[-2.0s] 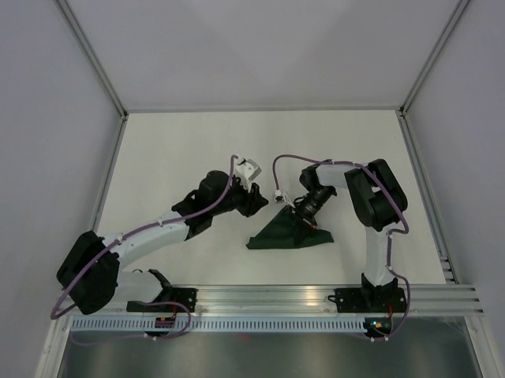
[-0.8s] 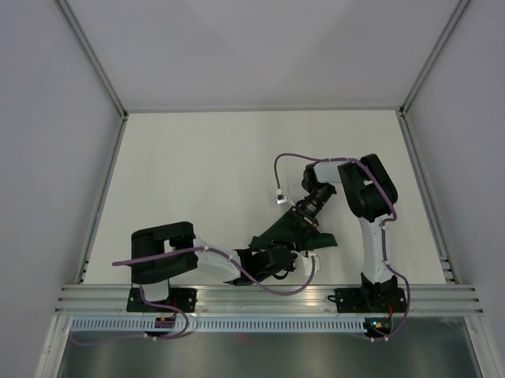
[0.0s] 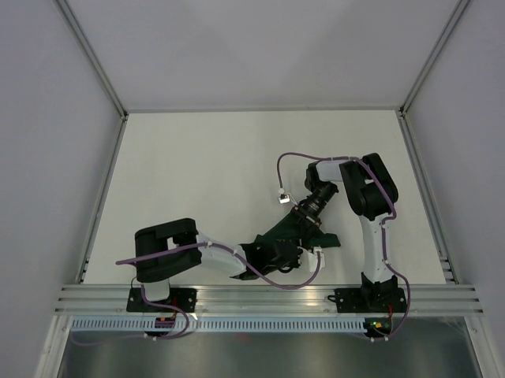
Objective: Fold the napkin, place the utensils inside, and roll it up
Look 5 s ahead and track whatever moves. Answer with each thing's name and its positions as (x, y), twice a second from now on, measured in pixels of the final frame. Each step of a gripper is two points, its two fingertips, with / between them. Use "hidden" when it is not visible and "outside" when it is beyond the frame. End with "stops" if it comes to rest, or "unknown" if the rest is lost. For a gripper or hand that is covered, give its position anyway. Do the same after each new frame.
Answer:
dark green napkin: (296, 235) (301, 230) (304, 231) (304, 228) (303, 229) (301, 229) (296, 228) (289, 223) (288, 218) (290, 218) (293, 219)
robot's left gripper: (298, 244)/(298, 244) (300, 242)/(300, 242) (302, 238)/(302, 238) (303, 235)/(303, 235) (304, 235)/(304, 235) (304, 235)/(304, 236) (298, 230)/(300, 232) (283, 222)/(286, 224) (263, 196)/(268, 199) (271, 202)/(278, 210) (285, 218)/(290, 233)
robot's right gripper: (301, 245)/(301, 245) (300, 229)/(301, 224) (316, 190)/(321, 184) (322, 211)/(327, 201) (313, 237)/(315, 222) (312, 240)/(313, 230) (307, 233)/(307, 231) (301, 229)/(301, 227) (297, 226)/(297, 225) (297, 226)/(297, 225) (300, 229)/(300, 229)

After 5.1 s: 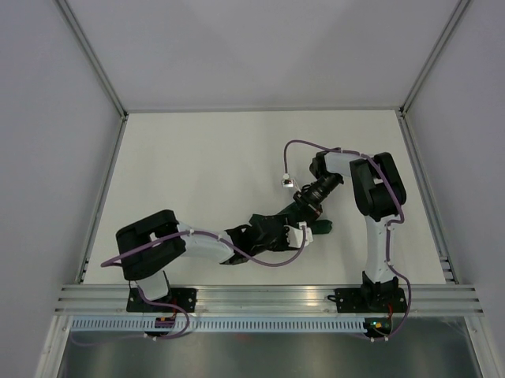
dark green napkin: (294, 219) (295, 220) (297, 221) (297, 223) (297, 226) (297, 229) (294, 234) (291, 237) (289, 237) (289, 235) (290, 230)
robot's left gripper: (287, 218)/(291, 235) (293, 220)/(295, 235) (297, 228)/(297, 232) (298, 229)/(299, 233) (299, 228)/(300, 232) (299, 231)/(299, 233) (296, 239)/(296, 239) (294, 241)/(295, 241) (290, 234)/(291, 236) (275, 208)/(277, 210) (259, 193)/(262, 195)
robot's right gripper: (301, 230)/(301, 229) (302, 231)/(302, 231) (304, 232)/(304, 231) (304, 224)/(305, 221) (315, 192)/(318, 189) (322, 214)/(325, 207) (305, 238)/(307, 224) (299, 245)/(299, 233) (298, 242)/(298, 236) (298, 240)/(298, 235) (297, 235)/(297, 232)

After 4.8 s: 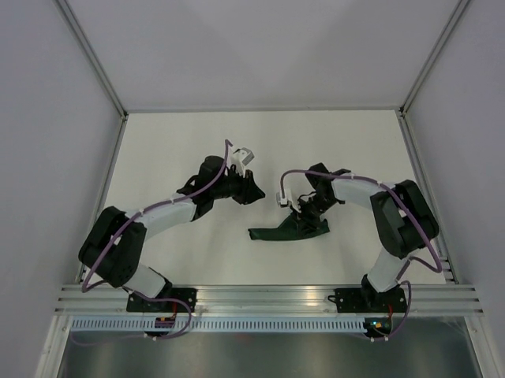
robot's left gripper: (262, 193)/(265, 194) (278, 215)/(282, 221) (288, 227)/(291, 237) (290, 228)/(291, 234) (293, 229)/(294, 235) (292, 226)/(293, 232) (295, 221)/(296, 224) (295, 227)/(296, 228) (295, 229)/(296, 230) (284, 215)/(287, 217) (268, 201)/(273, 205)
robot's right gripper: (298, 236)/(297, 232) (297, 234)/(297, 232) (297, 234)/(297, 233) (298, 234)/(297, 232) (300, 229)/(300, 224) (316, 189)/(319, 183) (319, 224)/(322, 211) (305, 232)/(307, 218) (303, 229)/(303, 228) (301, 225)/(301, 223) (300, 223)/(300, 222)

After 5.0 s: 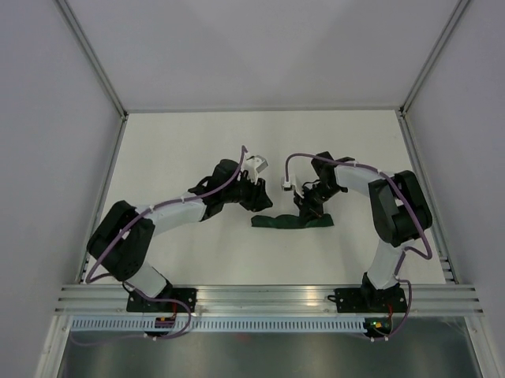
dark green napkin: (292, 221) (291, 220) (291, 219) (291, 218) (293, 218) (299, 215) (307, 212) (314, 211) (317, 210) (322, 207) (327, 201)
robot's left gripper: (267, 201)/(272, 204) (281, 215)/(286, 225) (287, 217)/(289, 229) (287, 213)/(288, 224) (290, 218)/(290, 218) (295, 217)/(295, 217) (305, 215)/(305, 215) (312, 215)/(312, 215) (317, 214)/(317, 214) (323, 211)/(325, 213) (327, 205)/(332, 208)
robot's right gripper: (300, 223)/(300, 222) (298, 222)/(298, 221) (298, 221)/(298, 221) (298, 221)/(298, 221) (300, 220)/(300, 217) (306, 195)/(310, 190) (336, 167)/(342, 164) (344, 200)/(347, 199) (337, 212)/(339, 211) (332, 211)/(334, 211) (332, 199)/(334, 199)

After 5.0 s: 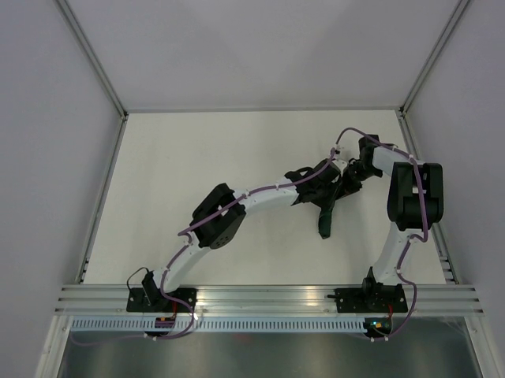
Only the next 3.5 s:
robot's left gripper: (328, 205)/(333, 207) (329, 202)/(334, 204) (324, 204)/(331, 207) (324, 206)/(332, 209) (327, 198)/(336, 203) (325, 186)/(335, 191) (277, 182)/(287, 187) (246, 185)/(257, 190)
robot's right gripper: (332, 199)/(334, 198) (331, 194)/(333, 193) (329, 191)/(331, 191) (329, 186)/(332, 185) (329, 186)/(333, 185) (335, 182)/(341, 181) (361, 157)/(372, 155) (375, 148)/(393, 143)

